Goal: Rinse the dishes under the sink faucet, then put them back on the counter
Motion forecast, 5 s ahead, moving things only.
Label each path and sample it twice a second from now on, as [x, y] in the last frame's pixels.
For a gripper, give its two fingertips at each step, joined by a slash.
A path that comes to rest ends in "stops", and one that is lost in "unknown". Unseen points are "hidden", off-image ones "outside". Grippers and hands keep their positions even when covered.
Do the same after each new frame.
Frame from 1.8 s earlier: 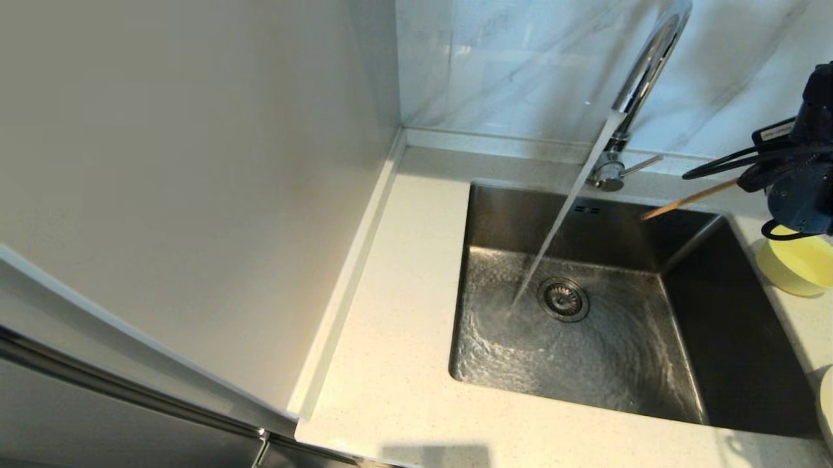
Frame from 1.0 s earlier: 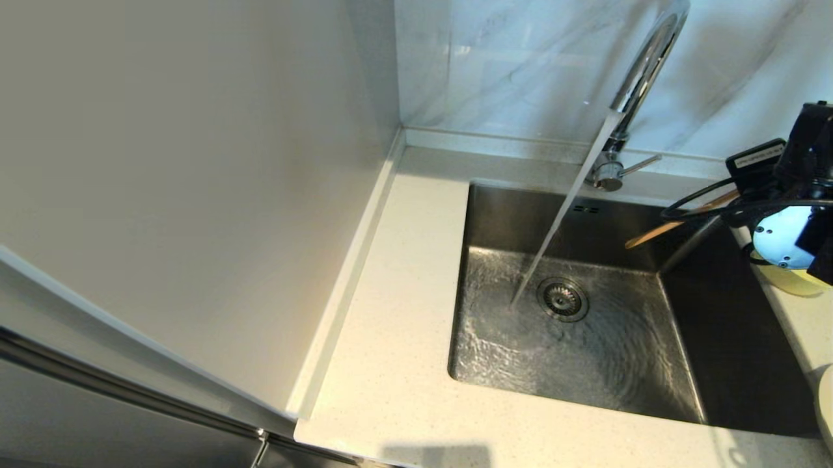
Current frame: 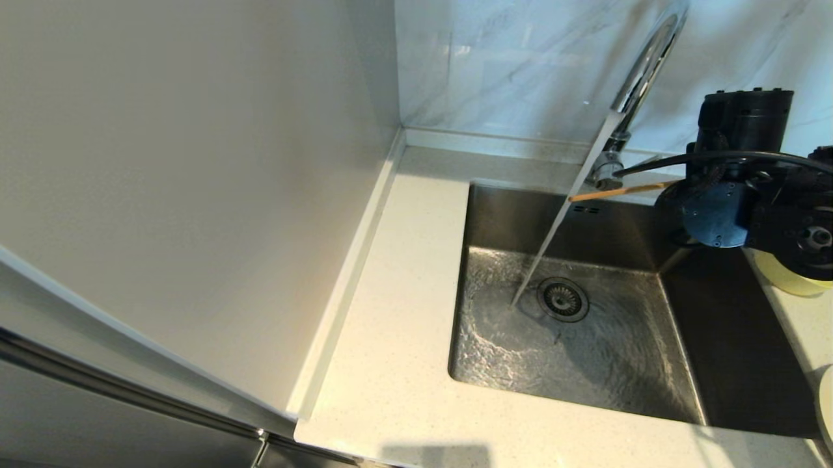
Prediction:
wooden utensil: [626, 191] [614, 188] [608, 186] [612, 182] [600, 177] [588, 173] [604, 178] [685, 174] [771, 181] [794, 202] [803, 215]
robot's right gripper: [705, 160]/[705, 162] [698, 159]/[698, 162] [694, 159]/[694, 162] [702, 157]/[702, 160] [687, 148]/[687, 151] [676, 143]/[676, 145] [674, 145]/[674, 148] [778, 164]/[778, 167] outside [821, 160]/[824, 162] outside

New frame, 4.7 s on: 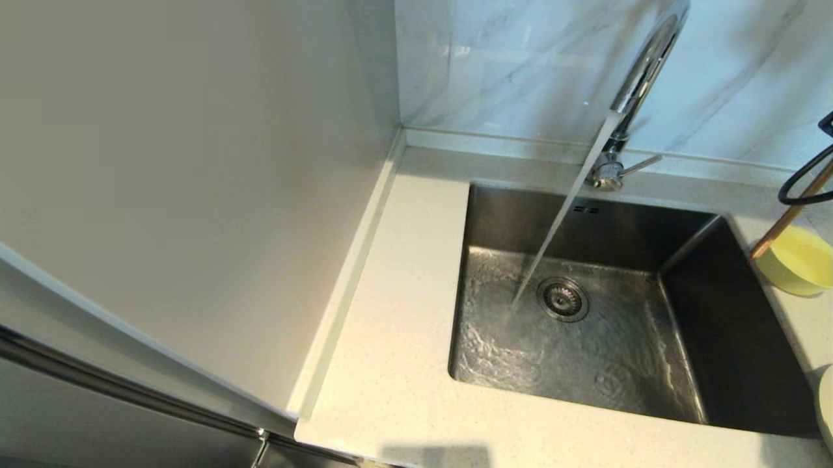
wooden utensil: [799, 204] [806, 224] [813, 244] [820, 263] hidden hidden hidden hidden hidden hidden hidden
robot's right gripper: outside outside outside [830, 136]/outside outside outside outside outside outside outside outside

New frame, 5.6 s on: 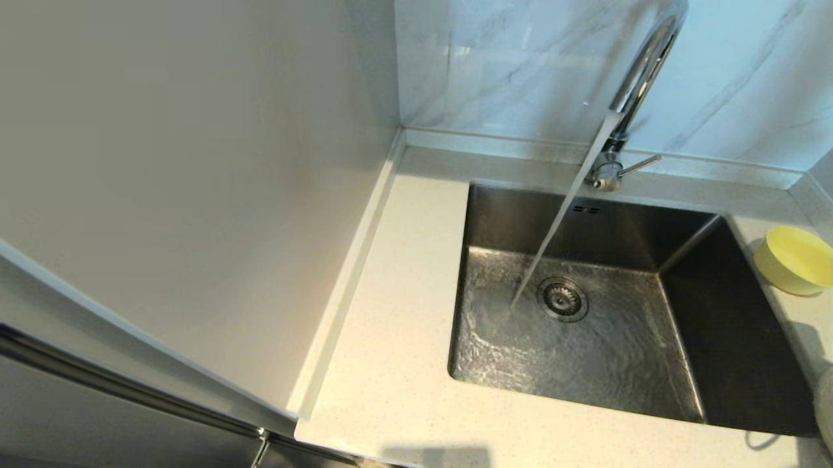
yellow bowl: [797, 261] [797, 261] [797, 261] [797, 261] [797, 261] [797, 261] [810, 258] [752, 260] [663, 241] [604, 207] [596, 206]
robot's right gripper: outside [829, 227]/outside [815, 249]/outside [764, 245]/outside [737, 249]/[806, 251] [737, 246]/[794, 250] [772, 248]/[774, 248] [745, 243]/[747, 243] [616, 203]/[617, 204] [597, 156]/[598, 157] [591, 157]/[592, 158]

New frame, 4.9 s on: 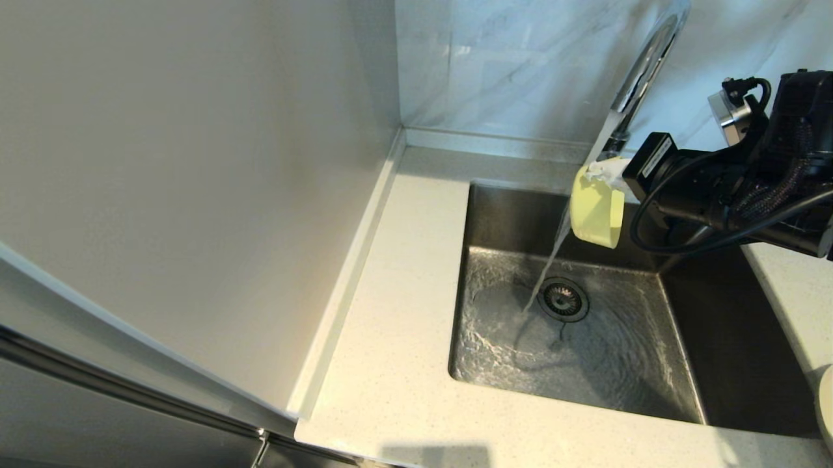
yellow bowl: [597, 204] [591, 210] [559, 231] [547, 223] [566, 231] [585, 239] [605, 244] [635, 233] [678, 198] [674, 261] [718, 262]
robot's right gripper: [591, 157]/[592, 158] [585, 164]/[586, 165] [545, 200]/[546, 200] [529, 193]/[530, 193] [535, 194]/[536, 194] [539, 201]/[540, 201] [604, 194]/[605, 195] [677, 119]/[677, 121] [705, 103]/[704, 105] [681, 205]/[681, 207] [713, 230]/[714, 231]

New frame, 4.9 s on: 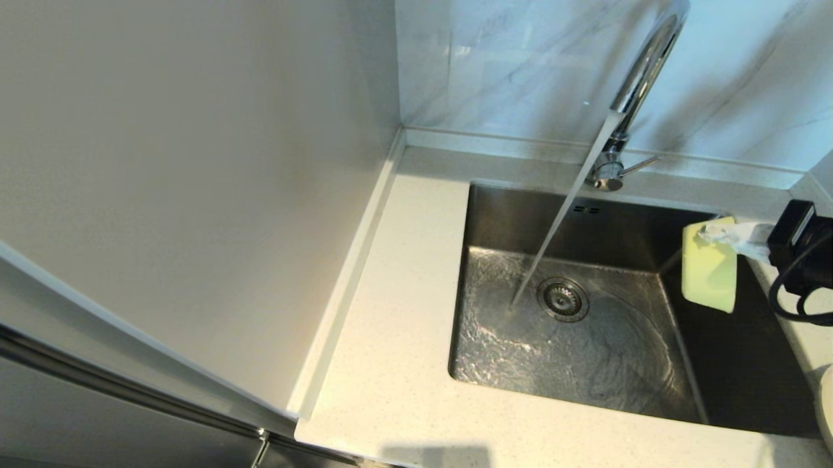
yellow bowl: [709, 264] [775, 252] [814, 249] [812, 259] [811, 264] stops
robot's right gripper: [706, 216]/[706, 217] [780, 232]/[782, 232] [779, 239]/[781, 238] [785, 246]/[786, 246] [770, 255]/[806, 247] [773, 236]/outside [799, 228]/outside [777, 205]/[780, 204] [703, 178]/[705, 178] [672, 166]/[673, 166] [648, 162]/[650, 162]

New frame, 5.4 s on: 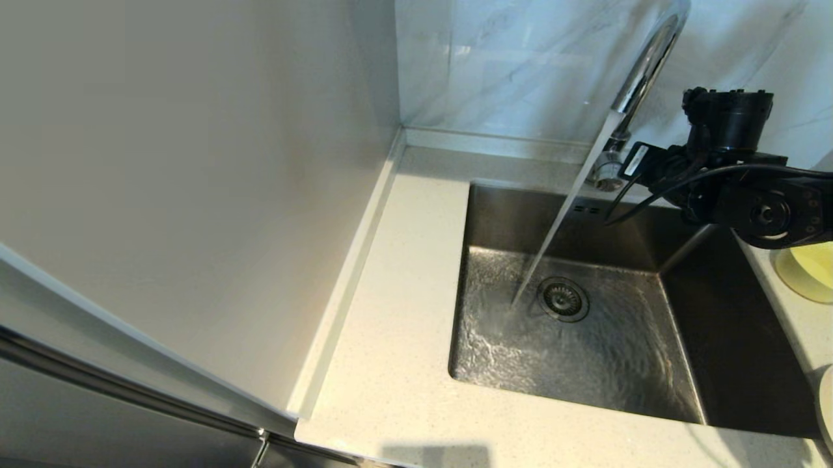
robot's right gripper: [644, 148]/[645, 148] [657, 147]/[659, 147] [666, 156]/[667, 156] [663, 175]/[664, 175] [658, 150]/[660, 151] [657, 142]/[658, 143] [694, 176]/[695, 176] [831, 216]/outside outside outside outside

